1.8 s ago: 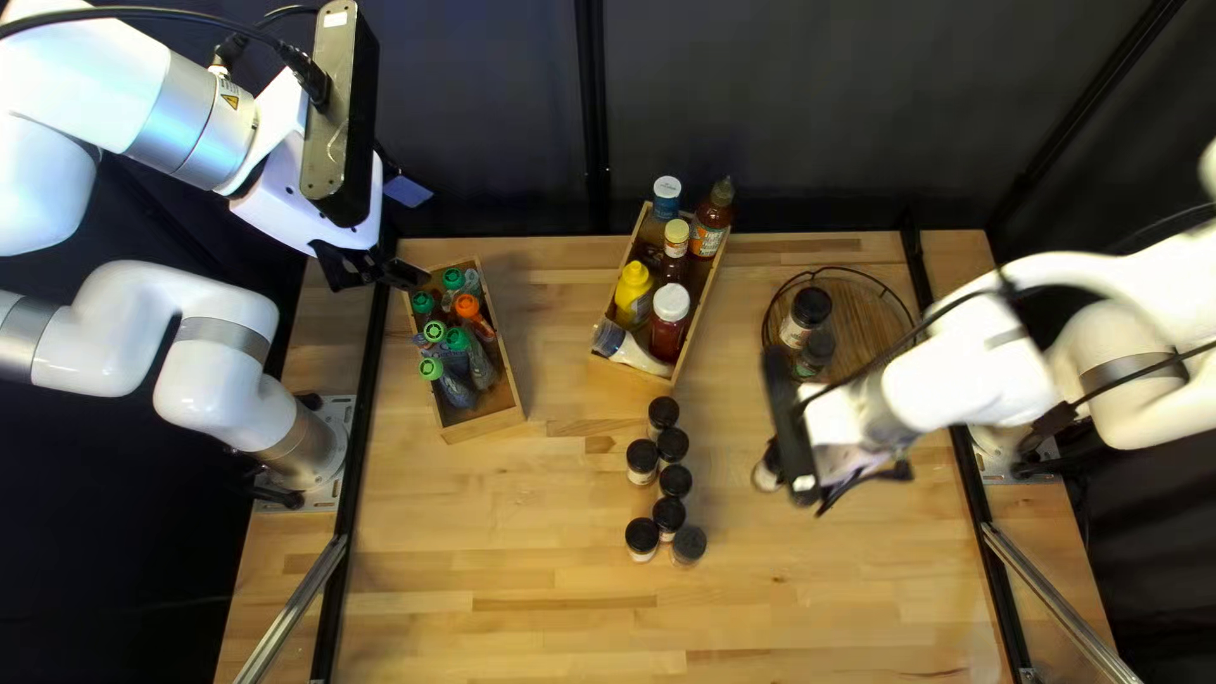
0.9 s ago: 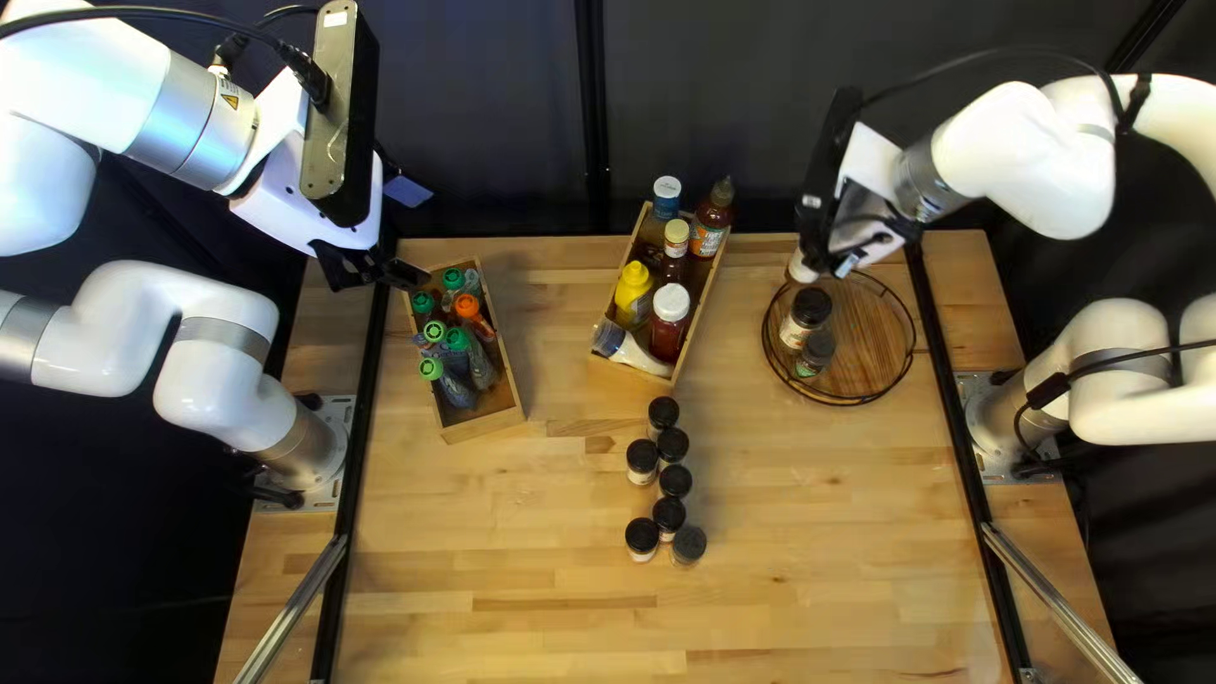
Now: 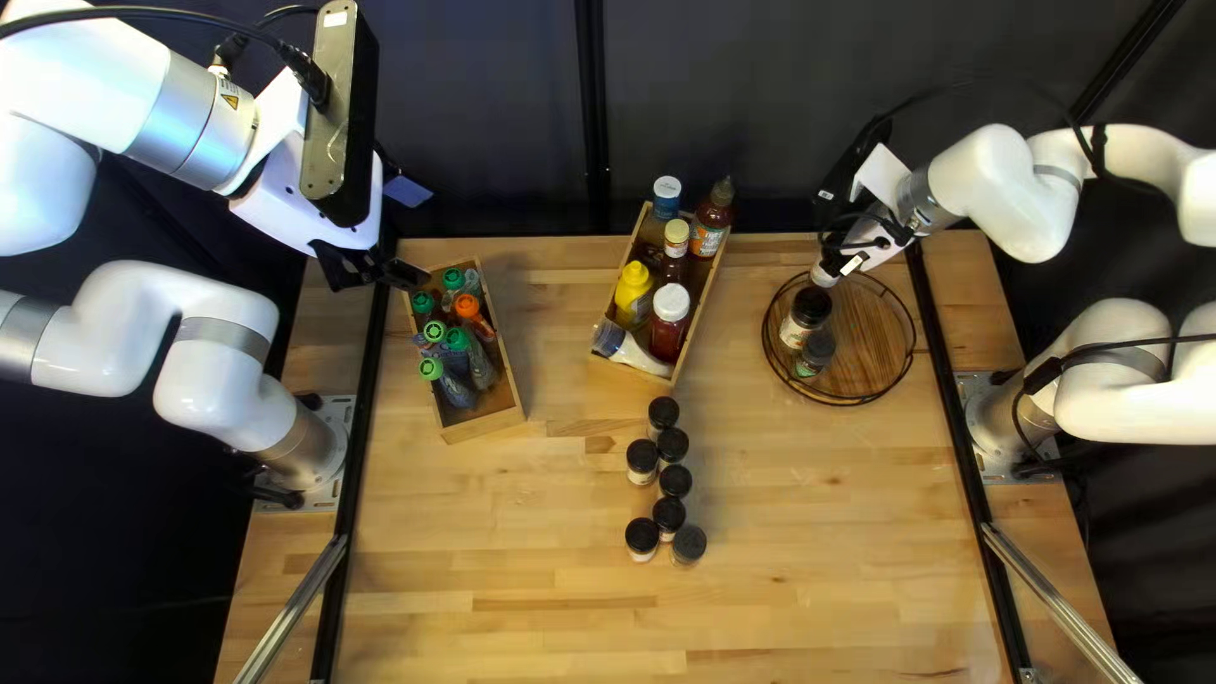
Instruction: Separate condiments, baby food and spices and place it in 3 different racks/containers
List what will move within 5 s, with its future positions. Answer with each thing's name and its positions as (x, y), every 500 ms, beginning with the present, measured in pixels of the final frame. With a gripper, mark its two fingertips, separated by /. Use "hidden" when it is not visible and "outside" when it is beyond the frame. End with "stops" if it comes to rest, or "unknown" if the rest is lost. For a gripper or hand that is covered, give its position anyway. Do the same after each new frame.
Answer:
right gripper: (830, 279)/(823, 253) (828, 289)/(819, 262) (825, 295)/(817, 267) (829, 296)/(818, 256) (815, 347)/(802, 291) (784, 440)/(772, 373) (754, 524)/(750, 452) (720, 590)/(728, 517) (683, 573)/(697, 514) (686, 557)/(693, 523) (727, 525)/(732, 491)

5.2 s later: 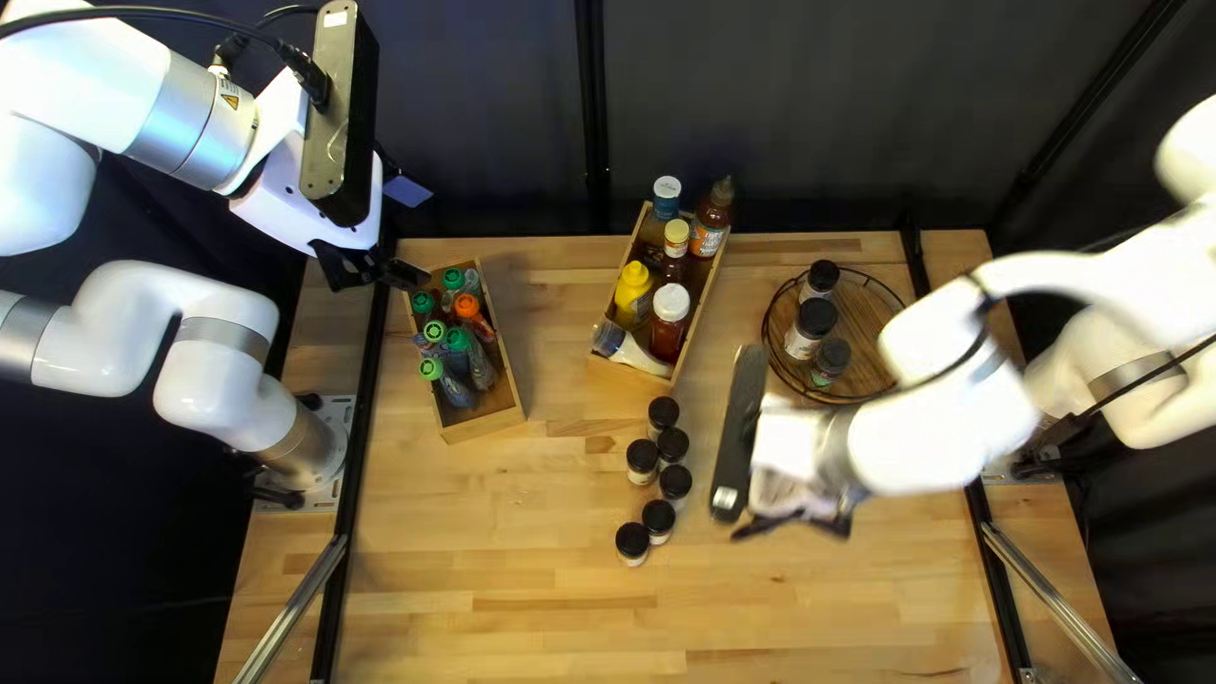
black-capped red spice jar: hidden (788, 321) (831, 262) (860, 255) (866, 266) stops
right gripper: (754, 490)/(758, 456) (791, 329)/(791, 301) (838, 265)/(832, 238) (867, 259)/(858, 234) (874, 269)/(864, 245) (872, 279)/(859, 254) (870, 287)/(853, 260) (863, 285)/(846, 242) (794, 410)/(792, 348) (782, 469)/(753, 411) (747, 518)/(700, 465)

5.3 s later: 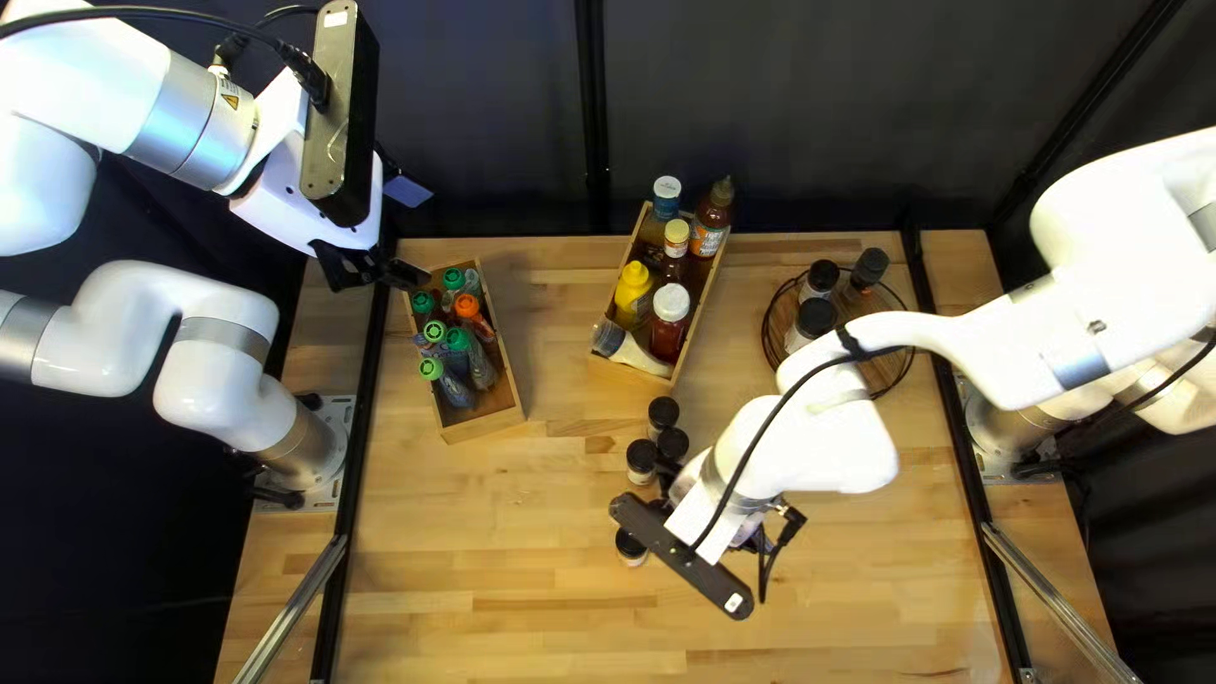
black-capped pale spice jar: (657, 521) hidden hidden hidden hidden hidden (874, 306) (875, 318) (879, 329) hidden hidden
right gripper: (709, 538)/(657, 488) (688, 534)/(634, 489) (675, 526)/(640, 500) (720, 501)/(694, 478) (781, 471)/(759, 445) (827, 407)/(813, 379) (868, 331)/(864, 303) (881, 325)/(879, 296) (882, 334)/(880, 306) (879, 347)/(876, 304) (875, 368)/(869, 306)

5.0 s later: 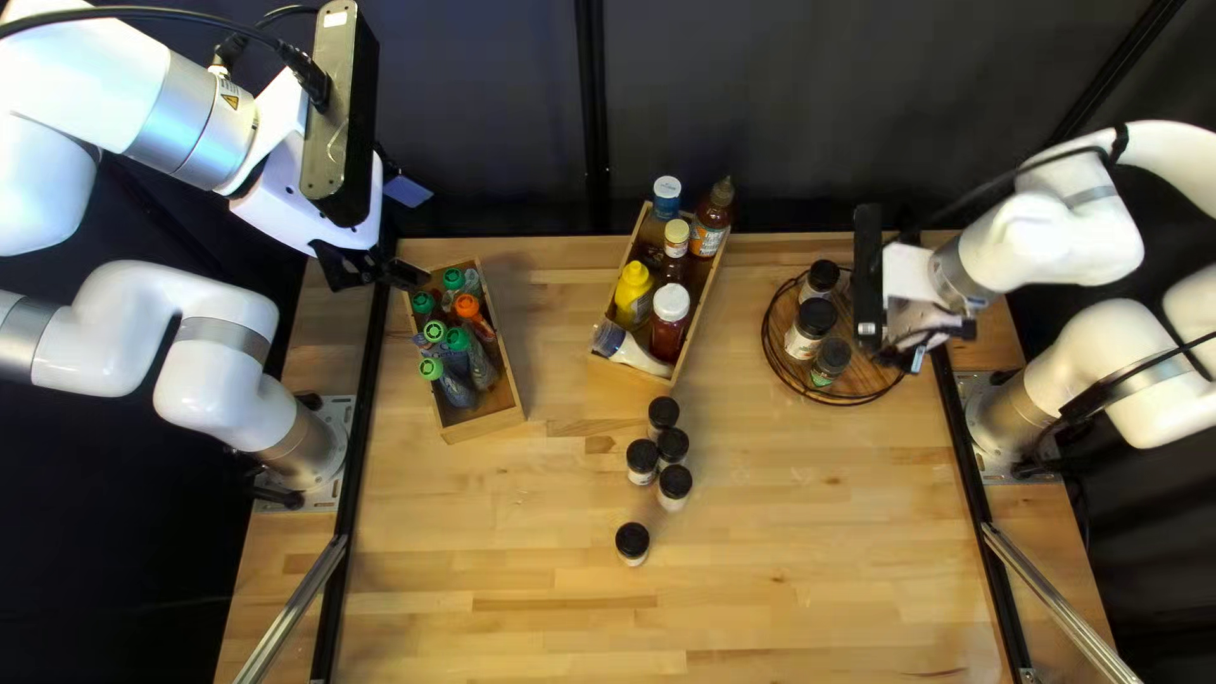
right gripper: (876, 361)/(872, 300) (826, 459)/(804, 393) (735, 574)/(693, 503) (677, 570)/(630, 517) (654, 554)/(612, 513) (659, 539)/(634, 512) (725, 487)/(705, 459) (790, 435)/(776, 406) (847, 390)/(838, 360) (855, 381)/(849, 352) (863, 372)/(861, 343)

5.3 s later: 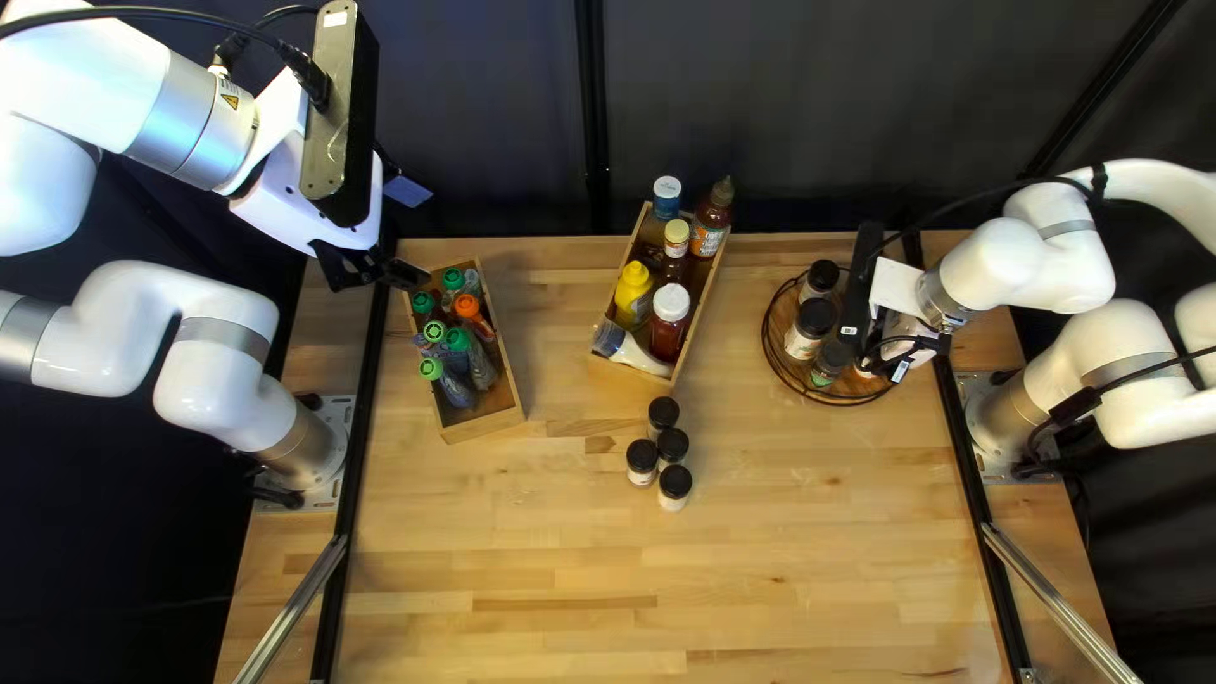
right gripper: (868, 367)/(868, 338) (868, 393)/(867, 335) (846, 450)/(837, 385) (806, 531)/(769, 465) (731, 525)/(698, 460) (665, 515)/(641, 451) (643, 487)/(638, 431) (648, 472)/(644, 439) (666, 470)/(660, 436) (754, 442)/(749, 409) (827, 409)/(828, 378)

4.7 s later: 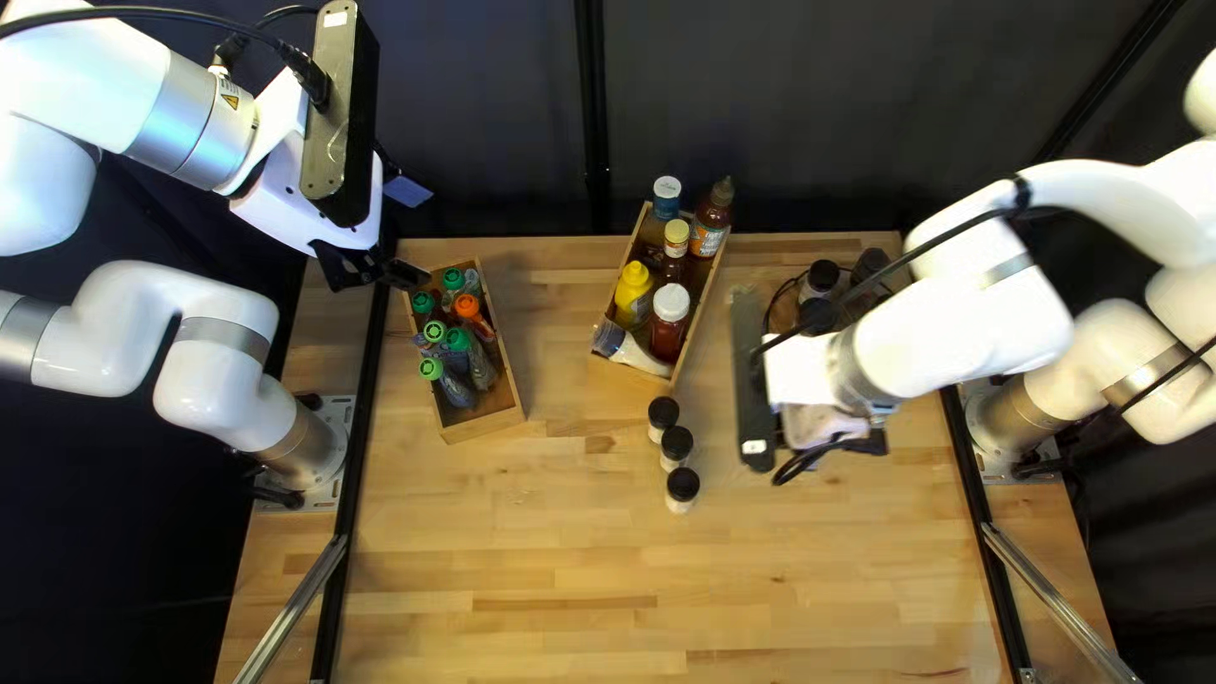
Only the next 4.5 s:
right gripper: (792, 429)/(788, 397) (854, 393)/(860, 362) (867, 379)/(878, 350) (877, 367)/(891, 340) (874, 369)/(888, 342) (871, 371)/(884, 345) (867, 375)/(879, 349) (859, 382)/(875, 345) (833, 412)/(852, 364) (802, 447)/(824, 390)

